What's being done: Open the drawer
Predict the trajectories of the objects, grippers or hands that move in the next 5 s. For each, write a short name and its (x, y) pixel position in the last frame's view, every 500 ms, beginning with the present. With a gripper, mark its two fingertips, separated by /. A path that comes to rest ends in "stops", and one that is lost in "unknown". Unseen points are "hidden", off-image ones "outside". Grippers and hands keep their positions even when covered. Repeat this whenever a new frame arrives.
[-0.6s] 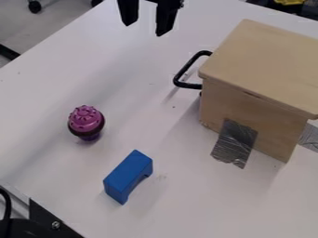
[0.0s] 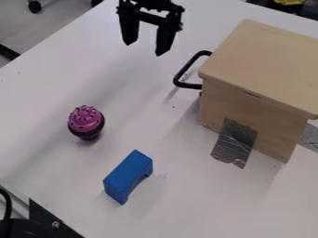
wooden drawer with red front: (244, 88) (244, 88) (244, 88) (244, 88) (244, 88) (244, 88) (242, 87) (233, 84) (218, 78) (209, 75) (208, 75)
black robot gripper: (129, 44)/(160, 55) (133, 54)/(165, 64) (138, 64)/(170, 74) (142, 74)/(175, 83) (145, 76)/(177, 85) (148, 76)/(178, 84) (154, 77)/(176, 82) (161, 76)/(168, 78) (147, 67)/(154, 69) (138, 62)/(145, 64) (138, 61)/(145, 63)

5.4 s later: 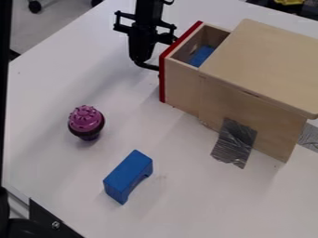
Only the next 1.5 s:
wooden drawer with red front: (204, 73) (198, 71) (192, 69) (187, 68)
black robot gripper: (135, 60)/(142, 62) (128, 60)/(135, 62) (120, 59)/(128, 61) (115, 59)/(122, 61)

